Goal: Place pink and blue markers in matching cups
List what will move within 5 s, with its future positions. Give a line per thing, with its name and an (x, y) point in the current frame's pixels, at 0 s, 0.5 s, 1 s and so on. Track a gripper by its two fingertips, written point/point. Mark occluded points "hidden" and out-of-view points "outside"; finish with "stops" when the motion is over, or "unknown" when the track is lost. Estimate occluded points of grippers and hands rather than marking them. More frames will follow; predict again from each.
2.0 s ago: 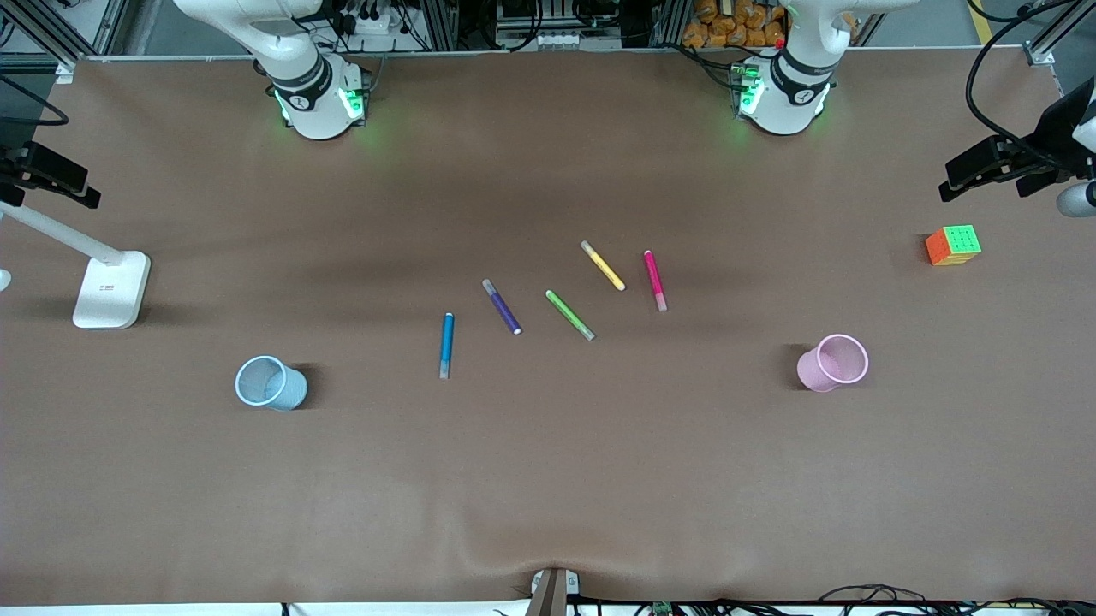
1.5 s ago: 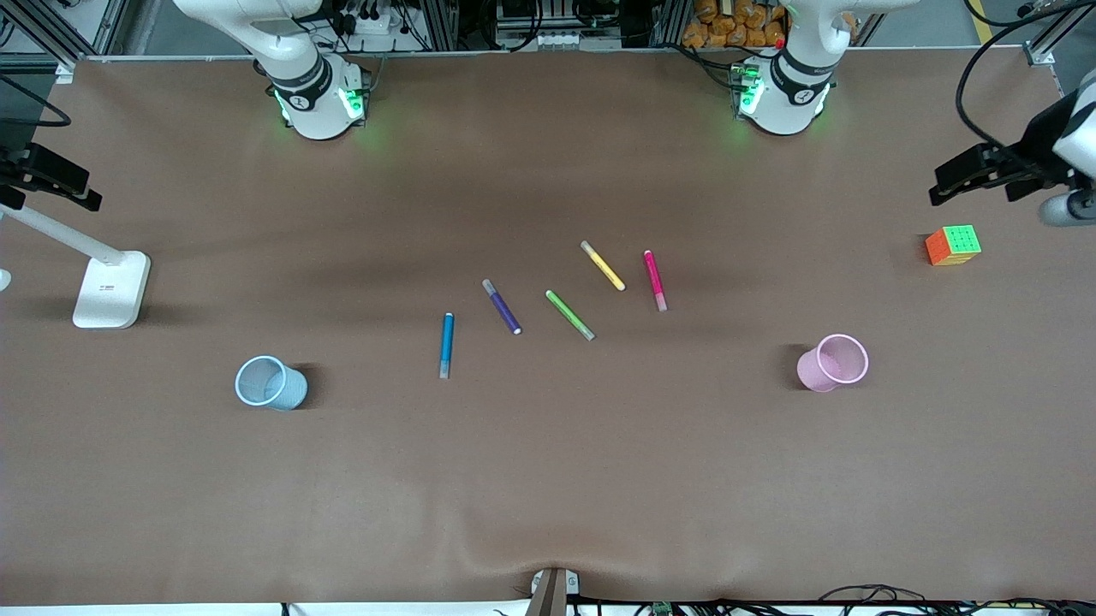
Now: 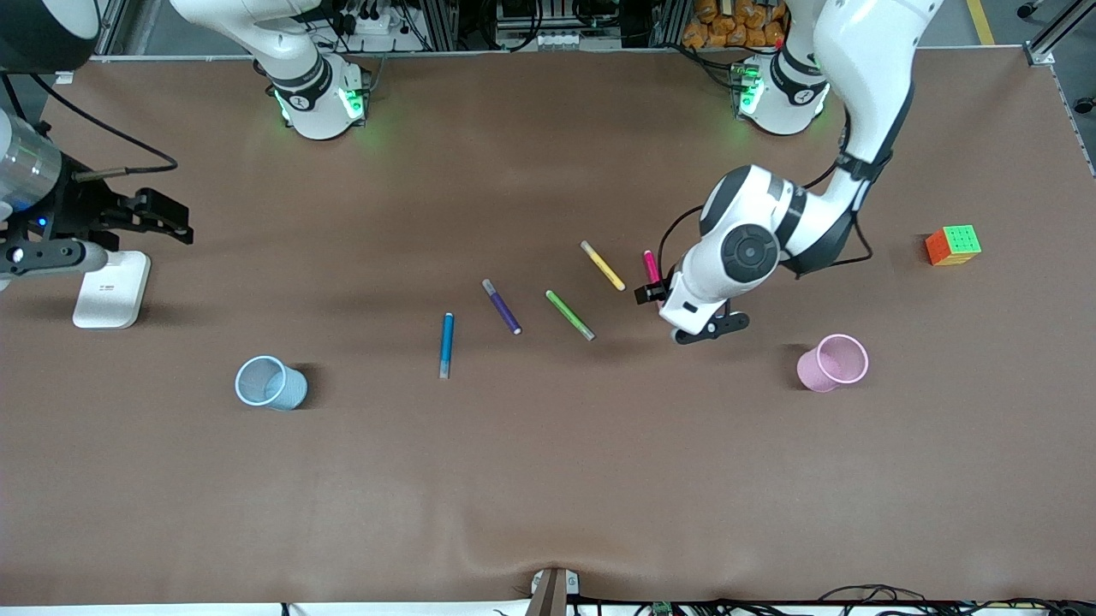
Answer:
pink marker: (654, 281) (654, 281) (654, 281) (654, 281) (661, 283) (748, 291) (828, 307) (886, 329) (905, 337) (873, 355) (860, 363)
robot's left gripper: (647, 298)/(690, 286) (646, 298)/(679, 289) (647, 298)/(673, 290) (649, 298)/(669, 292) (661, 298)/(668, 296) (745, 309)/(753, 306) (846, 329)/(855, 324) (907, 346)/(915, 340) (926, 351)/(934, 343) (896, 370)/(902, 362) (880, 380)/(886, 372)
robot's right gripper: (121, 244)/(189, 237) (150, 276)/(215, 268) (196, 291)/(260, 279) (324, 334)/(381, 320) (385, 352)/(436, 340) (406, 362)/(452, 355) (413, 361)/(457, 354) (425, 363)/(460, 357) (428, 366)/(461, 360) (439, 365)/(451, 363) (443, 367)/(451, 366)

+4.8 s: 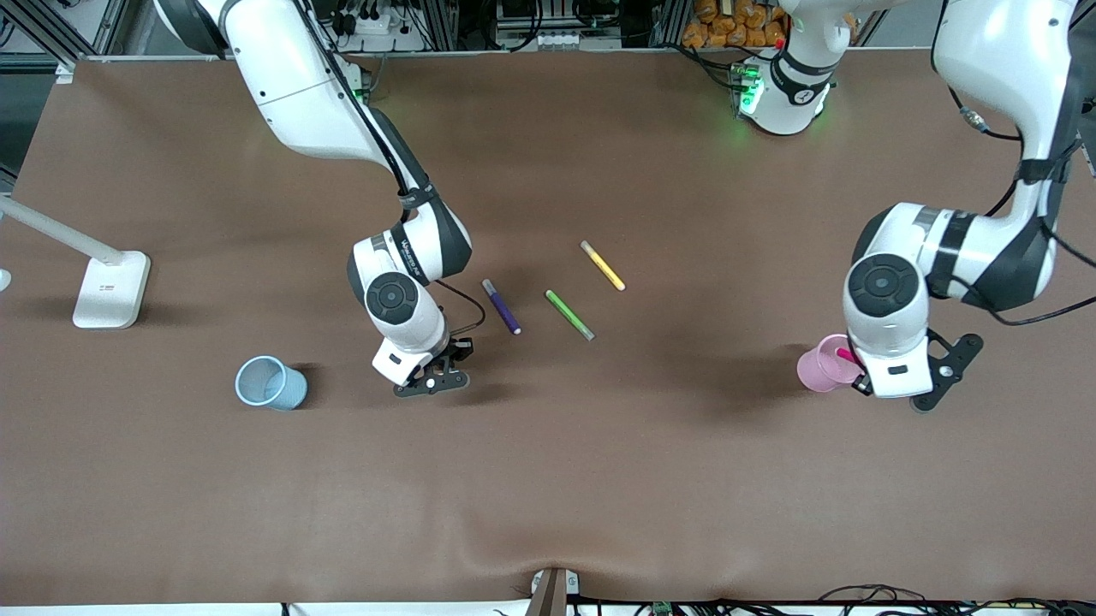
blue marker: (447, 351) (441, 367) (417, 390) (321, 422) (252, 423) (248, 404) (259, 394) (259, 390) stops
robot's left gripper: (888, 377)/(894, 370) (875, 380)/(880, 372) (869, 379)/(875, 371) (863, 396)/(889, 360) (879, 390)/(920, 351) (875, 342)/(925, 308) (901, 303)/(963, 276) (928, 243)/(1002, 224) (956, 198)/(1027, 184) (947, 195)/(1018, 183) (942, 191)/(1015, 179)
robot's right gripper: (442, 364)/(450, 363) (443, 379)/(452, 377) (416, 406)/(425, 402) (318, 445)/(328, 440) (239, 437)/(248, 432) (254, 419)/(262, 413) (276, 405)/(282, 397) (277, 404)/(283, 396) (277, 400)/(282, 392) (282, 392)/(286, 383) (283, 385)/(287, 376)

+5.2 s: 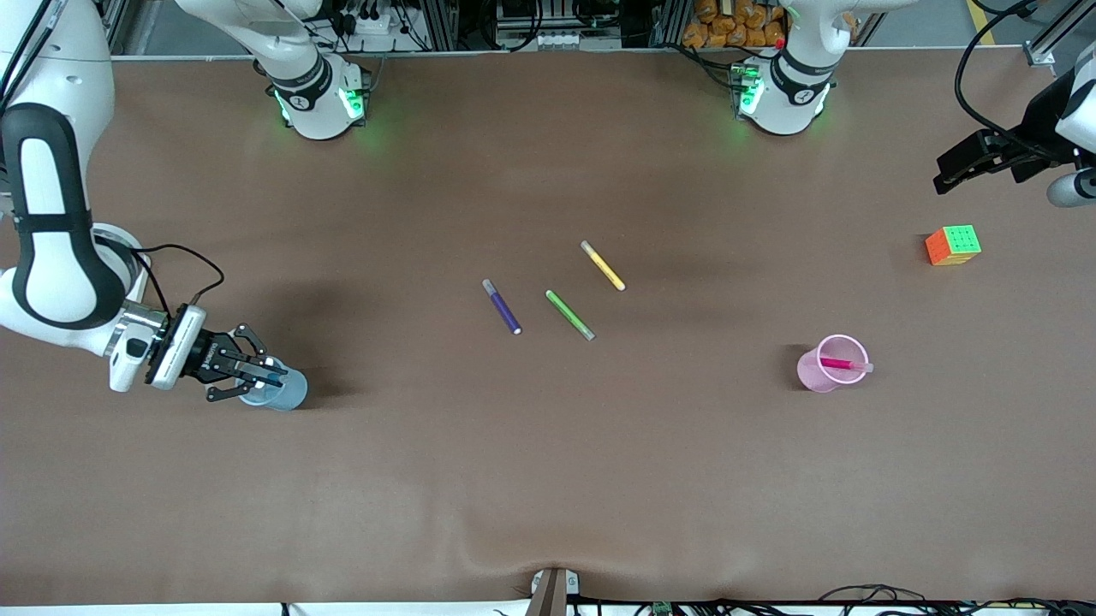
robot's right gripper: (283, 383)/(286, 374) (266, 384)/(272, 369) (239, 407)/(262, 357) (181, 412)/(212, 358) (172, 400)/(211, 349) (114, 368)/(167, 323) (47, 308)/(113, 275) (20, 275)/(88, 256) (22, 236)/(88, 229) (31, 199)/(95, 203) (34, 185)/(98, 192)

